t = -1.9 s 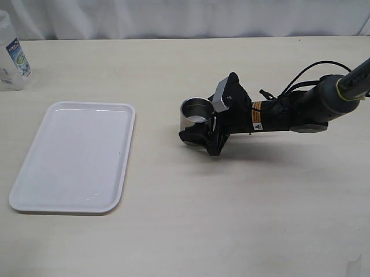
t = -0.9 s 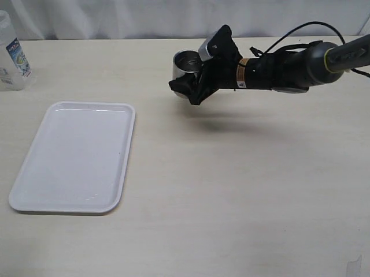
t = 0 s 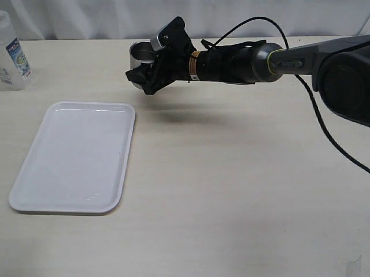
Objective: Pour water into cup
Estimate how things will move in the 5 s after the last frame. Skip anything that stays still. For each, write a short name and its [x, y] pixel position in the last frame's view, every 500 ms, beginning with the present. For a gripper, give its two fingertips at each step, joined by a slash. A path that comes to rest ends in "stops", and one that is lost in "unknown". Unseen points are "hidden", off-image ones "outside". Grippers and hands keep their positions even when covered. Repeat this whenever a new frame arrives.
stainless steel cup: [146, 66] [129, 80] [111, 95] [90, 106] [79, 114] [84, 126] stops
robot's right gripper: [126, 73]/[144, 54] [128, 81]/[145, 63] [127, 84]/[143, 65] [73, 122]/[88, 94] [55, 125]/[70, 97] [64, 142]/[77, 114] [62, 143]/[78, 110] [54, 126]/[71, 91] [38, 32]/[50, 18] outside outside

